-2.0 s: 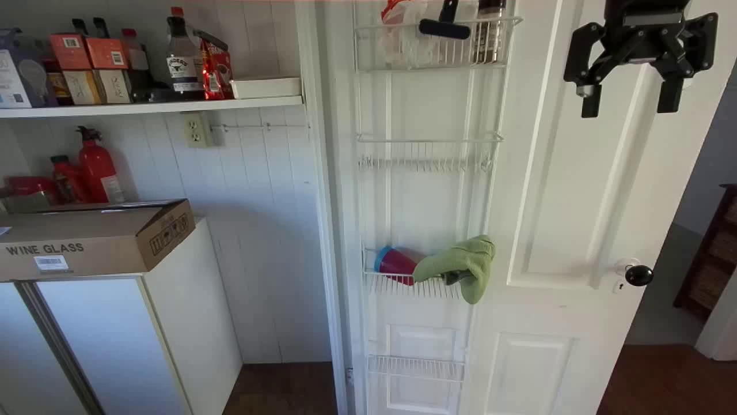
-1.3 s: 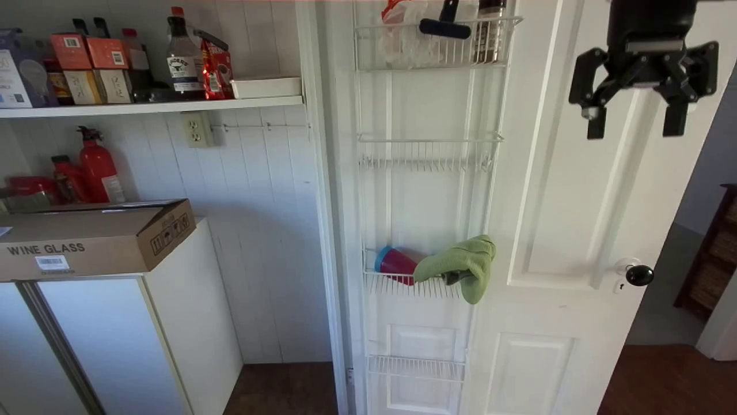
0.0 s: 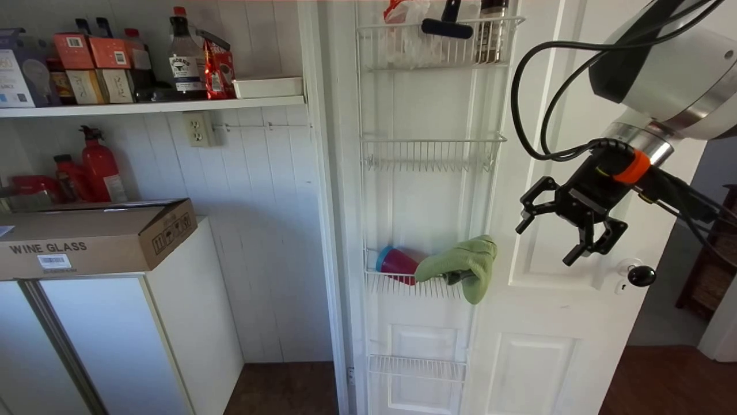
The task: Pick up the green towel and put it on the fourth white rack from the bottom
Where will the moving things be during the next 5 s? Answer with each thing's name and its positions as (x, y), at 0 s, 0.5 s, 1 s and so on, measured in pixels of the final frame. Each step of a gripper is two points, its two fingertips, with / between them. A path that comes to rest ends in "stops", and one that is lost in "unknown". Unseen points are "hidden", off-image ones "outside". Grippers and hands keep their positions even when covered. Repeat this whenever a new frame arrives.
green towel: (463, 265) (463, 265) (463, 265) (463, 265) (463, 265) (465, 264) (470, 247) (495, 245) (530, 236) (544, 200) (531, 155)
gripper: (563, 262)/(519, 233) (554, 260)/(513, 231) (522, 264)/(492, 234) (500, 266)/(476, 238) (484, 263)/(469, 244) (480, 257)/(476, 251) (482, 233)/(479, 227) (506, 229)/(503, 223) (532, 218)/(528, 210) (547, 175)/(544, 165) (537, 131)/(537, 121)

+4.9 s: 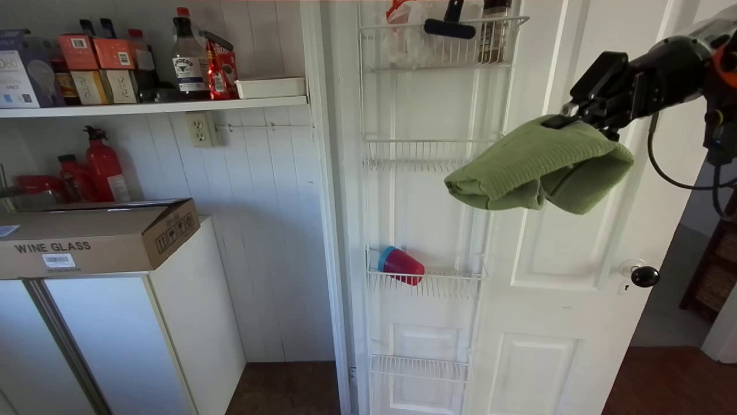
green towel: (540, 165) (508, 136) (479, 132) (467, 119) (465, 114) (465, 115) (460, 128) stops
gripper: (544, 143)/(543, 132) (517, 111)/(517, 101) (495, 112)/(494, 103) (485, 106)/(485, 98) (485, 107)/(485, 100) (485, 114)/(484, 107) (486, 115)/(482, 106) (496, 124)/(485, 94) (508, 114)/(496, 78) (513, 100)/(505, 78) (553, 119)/(533, 78)

